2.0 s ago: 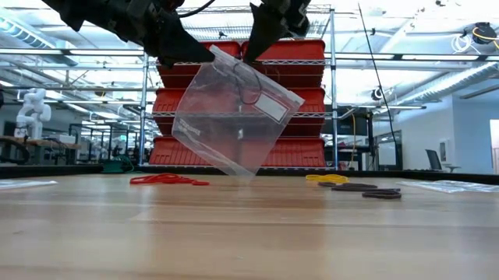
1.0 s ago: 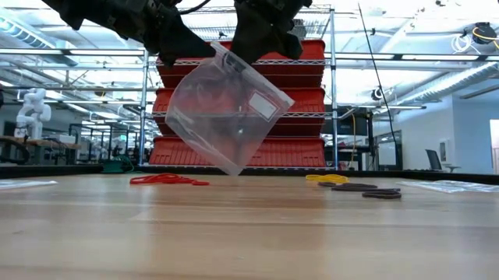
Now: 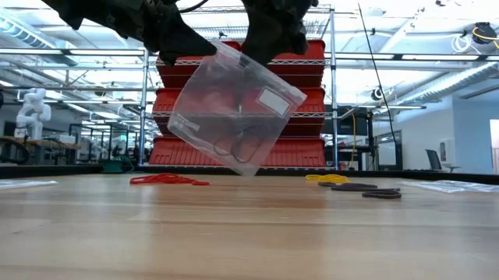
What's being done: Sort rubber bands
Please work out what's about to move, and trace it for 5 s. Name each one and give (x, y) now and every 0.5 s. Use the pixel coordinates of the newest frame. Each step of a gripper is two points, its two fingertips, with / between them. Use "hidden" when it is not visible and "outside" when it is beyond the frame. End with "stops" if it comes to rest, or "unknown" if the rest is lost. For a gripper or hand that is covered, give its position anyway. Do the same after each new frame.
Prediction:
black rubber band: (348, 185) (348, 185) (348, 185) (348, 185) (348, 185) (349, 185) (353, 155) (312, 76) (260, 32) (247, 49) (249, 63)
robot's right gripper: (243, 64)/(252, 71) (316, 41)/(323, 47) (339, 128)/(337, 128) (340, 162)/(332, 157) (339, 193)/(331, 187) (343, 197)/(343, 197) (342, 153)/(342, 153) (304, 47)/(304, 47) (262, 25)/(262, 25) (251, 34)/(251, 34) (249, 60)/(249, 60)

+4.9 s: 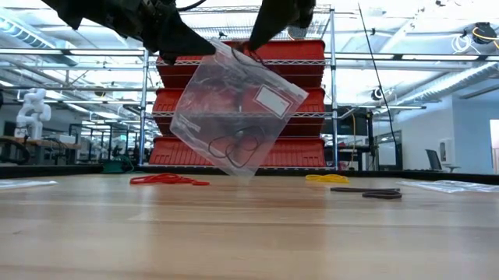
clear zip bag with white label: (237, 109) (224, 110) (236, 110) (237, 110) (236, 110) (236, 110) (237, 110) (239, 111) (237, 111) (225, 113) (229, 114)
black rubber band: (236, 145) (224, 146) (238, 150) (239, 149) (240, 149) (240, 149) (239, 149) (242, 149) (240, 150) (223, 152) (230, 154)
black rubber band: (249, 59) (252, 77) (254, 44) (250, 23) (321, 81) (341, 164) (348, 185) stops
robot's right gripper: (250, 51)/(250, 51) (249, 70)/(249, 70) (261, 31)/(261, 31) (258, 7)/(258, 7) (316, 66)/(316, 66) (349, 175)/(349, 175) (325, 125)/(328, 121) (256, 37)/(256, 37) (244, 62)/(244, 62) (253, 99)/(253, 99) (245, 103)/(245, 103)

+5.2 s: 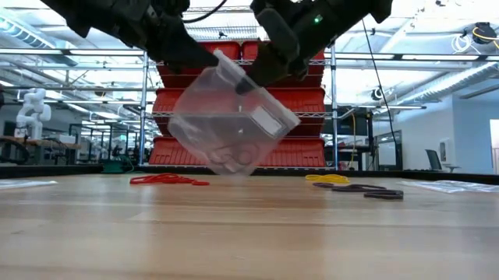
clear zip bag with white label: (231, 115) (225, 117) (221, 111) (212, 105) (211, 105) (237, 109) (249, 113) stops
black rubber band: (233, 155) (231, 154) (220, 144) (207, 135) (209, 133) (239, 143) (258, 150) (261, 154) (257, 153) stops
black rubber band: (349, 186) (349, 186) (349, 186) (349, 186) (349, 186) (349, 186) (349, 186) (349, 186) (349, 186) (346, 182) (319, 122)
robot's left gripper: (218, 64)/(218, 64) (224, 68)/(224, 68) (230, 58)/(230, 58) (230, 55)/(230, 55) (229, 55)/(229, 55) (230, 55)/(230, 55) (227, 61)/(227, 61) (223, 61)/(223, 61) stops
robot's right gripper: (238, 90)/(238, 90) (239, 95)/(240, 95) (223, 102)/(223, 102) (218, 96)/(223, 98) (209, 85)/(223, 96) (247, 50)/(255, 64) (286, 43)/(291, 58) (333, 117)/(338, 124) (343, 165)/(345, 164) (340, 195)/(341, 193) (329, 152)/(329, 152)

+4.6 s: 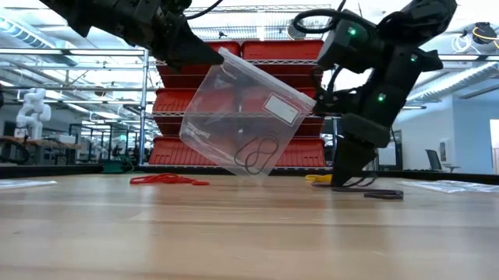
clear zip bag with white label: (246, 114) (246, 114) (246, 114) (246, 114) (244, 113) (237, 112) (233, 110) (233, 109) (238, 108) (249, 110) (249, 110)
black rubber band: (345, 181) (313, 107) (284, 44) (279, 61) (276, 77) (266, 81) (259, 77) (256, 73) (254, 68) (258, 66) (260, 69)
robot's right gripper: (339, 194)/(340, 194) (323, 131)/(323, 131) (278, 33)/(278, 33) (276, 46)/(276, 46) (260, 81)/(260, 81) (247, 65)/(247, 65) (245, 70)/(245, 71) (245, 67)/(250, 78) (242, 42)/(246, 55) (254, 53)/(258, 64) (294, 36)/(295, 46)

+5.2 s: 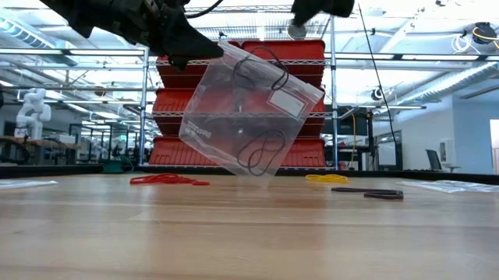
black rubber band: (261, 151) (261, 151) (260, 151) (260, 151) (260, 152) (260, 153) (255, 156) (251, 157) (249, 157) (253, 156) (254, 156)
black rubber band: (260, 69) (261, 69) (260, 74) (258, 78) (254, 78) (250, 72) (247, 75) (246, 74) (244, 75) (251, 80) (253, 81)
robot's right gripper: (293, 15)/(295, 25) (286, 16)/(290, 25) (276, 64)/(279, 74) (276, 84)/(285, 91) (277, 89)/(281, 92) (273, 68)/(273, 68) (270, 75)/(270, 75) (264, 78)/(265, 79) (258, 70)/(261, 76) (256, 48)/(264, 73) (273, 48)/(281, 68)

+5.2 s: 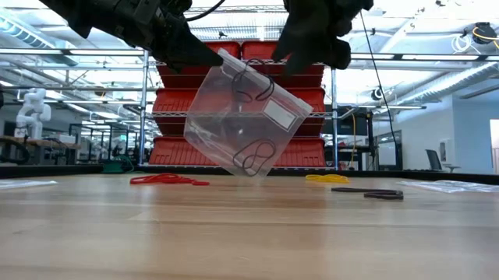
black rubber band: (254, 156) (254, 156) (255, 156) (255, 156) (256, 156) (260, 152) (269, 142) (270, 140) (269, 144) (268, 150) (267, 155)
black rubber band: (253, 82) (254, 82) (255, 83) (256, 85) (257, 87) (258, 84) (260, 74) (260, 72) (261, 74) (264, 77) (267, 79)
robot's right gripper: (273, 60)/(282, 75) (268, 70)/(273, 76) (270, 74)/(271, 74) (271, 62)/(272, 63) (274, 70)/(279, 77) (275, 90)/(277, 91) (275, 64)/(275, 65) (276, 64)/(277, 65) (271, 66)/(272, 67) (269, 73)/(271, 76) (274, 44)/(274, 45)

